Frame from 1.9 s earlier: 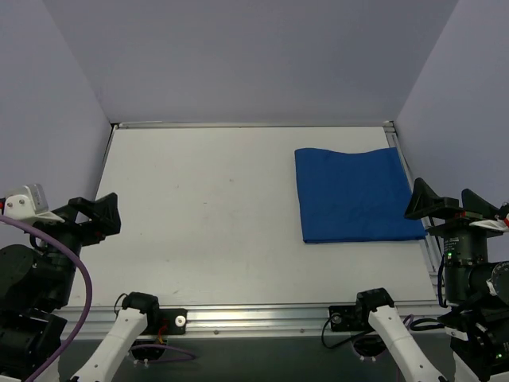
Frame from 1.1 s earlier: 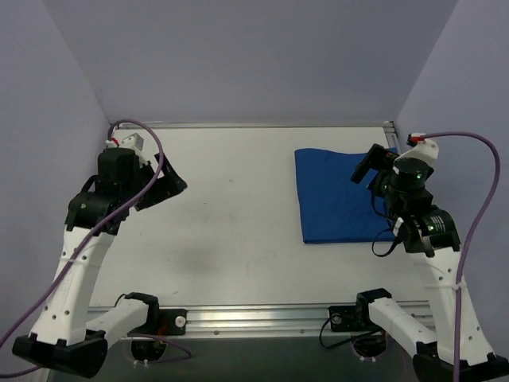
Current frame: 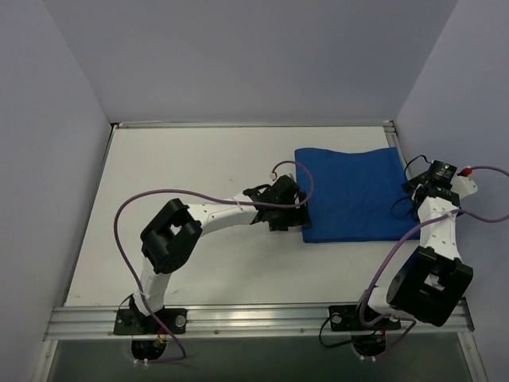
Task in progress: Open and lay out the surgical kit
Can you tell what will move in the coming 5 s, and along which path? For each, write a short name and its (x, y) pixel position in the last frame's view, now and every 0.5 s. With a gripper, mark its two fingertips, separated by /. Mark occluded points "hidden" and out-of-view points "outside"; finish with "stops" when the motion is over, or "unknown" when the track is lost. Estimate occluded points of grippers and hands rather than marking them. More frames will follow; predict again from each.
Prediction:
blue surgical drape: (357, 196) (357, 196) (357, 196) (357, 196) (351, 194) (310, 192) (282, 195) (265, 196) stops
left gripper: (309, 224)/(283, 231) (313, 228)/(292, 232) (311, 228)/(303, 230) (310, 227)/(306, 230) (301, 225)/(297, 228) (259, 218)/(255, 221) (229, 225)/(225, 229) (212, 227)/(208, 231) (209, 227)/(195, 236) (227, 201)/(197, 220) (274, 200)/(257, 226)
right gripper: (402, 187)/(425, 204) (395, 186)/(418, 205) (395, 189)/(413, 203) (400, 195)/(404, 200) (391, 195)/(395, 199) (354, 195)/(358, 199) (326, 197)/(329, 201) (310, 197)/(313, 201) (309, 192)/(324, 203) (322, 171)/(347, 187) (340, 184)/(364, 202)

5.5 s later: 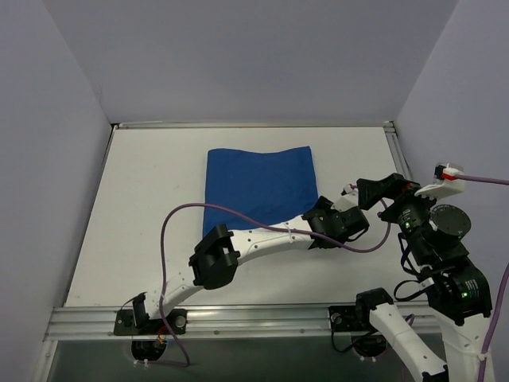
blue surgical drape: (262, 197) (262, 197) (262, 197) (262, 197) (262, 197) (262, 196) (255, 189) (229, 191) (207, 197) (203, 197) (203, 197)
left gripper: (324, 199)/(321, 232) (328, 208)/(321, 239) (328, 211)/(320, 238) (317, 223)/(316, 229) (317, 224)/(316, 229) (313, 223)/(312, 226) (230, 183)/(227, 186) (151, 169)/(147, 172) (117, 177)/(98, 182) (113, 181)/(61, 190) (142, 190)/(103, 212)
right gripper: (360, 199)/(383, 218) (360, 200)/(382, 219) (360, 200)/(382, 219) (360, 201)/(382, 220) (358, 202)/(380, 220) (357, 202)/(379, 220) (357, 201)/(379, 218) (350, 200)/(372, 215) (336, 199)/(359, 210) (321, 197)/(345, 206) (247, 224)/(268, 217)

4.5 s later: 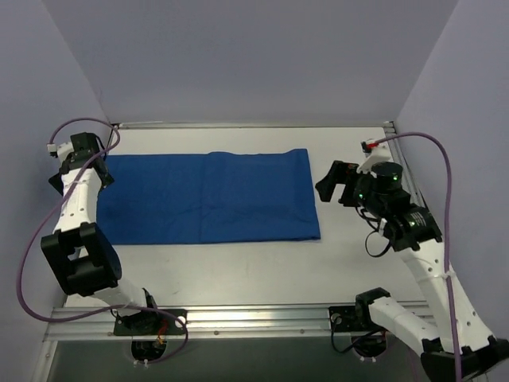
blue surgical drape: (203, 197) (203, 197) (203, 197) (203, 197) (203, 197) (203, 197) (204, 194) (245, 195) (254, 196) stops
left gripper: (113, 181)/(58, 191) (142, 191)/(103, 213) (147, 210)/(111, 233) (152, 211)/(115, 235) (153, 210)/(115, 235) (153, 210)/(115, 235) (154, 212)/(118, 236) (158, 215)/(121, 238) (159, 215)/(122, 238) (160, 207)/(124, 229) (162, 178)/(130, 201)
right gripper: (320, 197)/(344, 205) (243, 226)/(264, 216) (193, 246)/(214, 204) (191, 242)/(207, 213) (197, 233)/(205, 220) (199, 224)/(203, 219) (278, 171)/(281, 172) (382, 165)/(392, 169) (394, 168)/(435, 184) (381, 175)/(430, 174) (346, 167)/(378, 178)

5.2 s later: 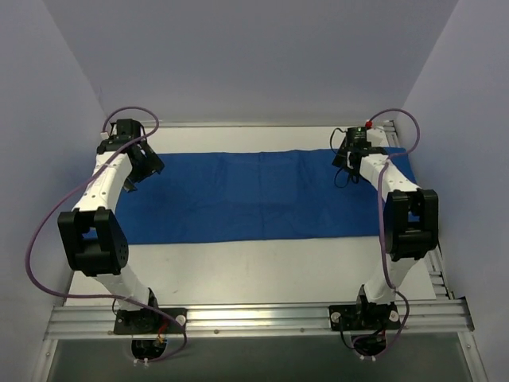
blue surgical drape: (257, 196) (257, 196) (257, 197) (257, 201) (257, 204) stops
left gripper: (163, 168)/(132, 191) (168, 182)/(141, 201) (165, 188)/(142, 207) (160, 194)/(141, 214) (160, 196)/(140, 216) (158, 190)/(138, 210) (161, 164)/(140, 185) (201, 146)/(178, 165) (215, 150)/(190, 165) (229, 154)/(202, 164) (231, 159)/(207, 166)
right gripper: (334, 165)/(360, 179) (332, 172)/(359, 186) (334, 178)/(361, 193) (338, 183)/(363, 200) (348, 194)/(371, 213) (350, 197)/(374, 217) (345, 190)/(369, 205) (327, 182)/(352, 194) (317, 187)/(341, 195) (307, 191)/(331, 197) (306, 194)/(330, 199)

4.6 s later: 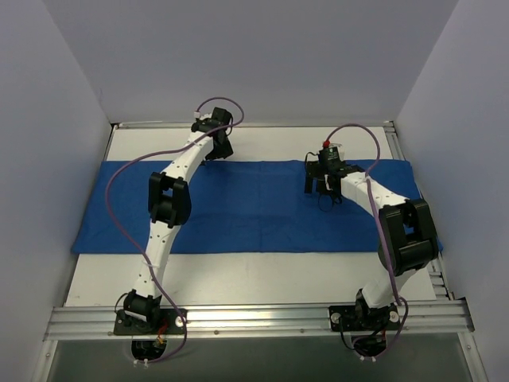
left gripper: (231, 154)/(204, 164) (231, 161)/(208, 167) (224, 163)/(215, 166) (222, 162)/(216, 165) (220, 160)/(215, 162) stops
right gripper: (307, 192)/(331, 197) (306, 194)/(330, 200) (306, 194)/(330, 200) (306, 194)/(330, 200) (306, 188)/(330, 195) (298, 165)/(322, 178) (293, 159)/(314, 173) (289, 156)/(309, 169) (292, 158)/(308, 169) (298, 162)/(307, 168) (306, 163)/(310, 165)

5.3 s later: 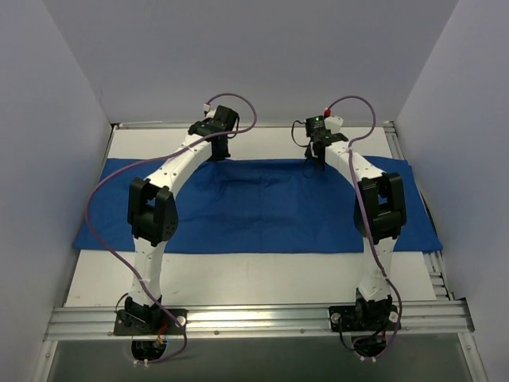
blue surgical drape: (257, 206) (257, 206) (257, 221) (257, 235) (257, 236) (257, 236) (257, 236) (257, 236) (255, 231) (255, 219) (255, 196)
steel tray with surgical instruments: hidden hidden hidden (261, 194) (261, 194) (261, 194) (261, 194) (261, 194) (258, 191) (257, 181) (258, 160)
left gripper: (220, 159)/(215, 161) (209, 166)/(204, 168) (201, 221)/(185, 226) (193, 275)/(167, 284) (201, 247)/(166, 260) (204, 206)/(176, 214) (207, 198)/(182, 201) (205, 198)/(184, 201) (195, 196)/(191, 197) (194, 186)/(191, 187) (197, 164)/(194, 165)
right gripper: (310, 160)/(314, 162) (313, 165)/(318, 167) (324, 218)/(339, 225) (335, 272)/(359, 283) (325, 242)/(356, 253) (317, 207)/(345, 216) (322, 197)/(347, 203) (320, 199)/(344, 204) (328, 195)/(332, 196) (327, 184)/(332, 186) (326, 165)/(331, 166)

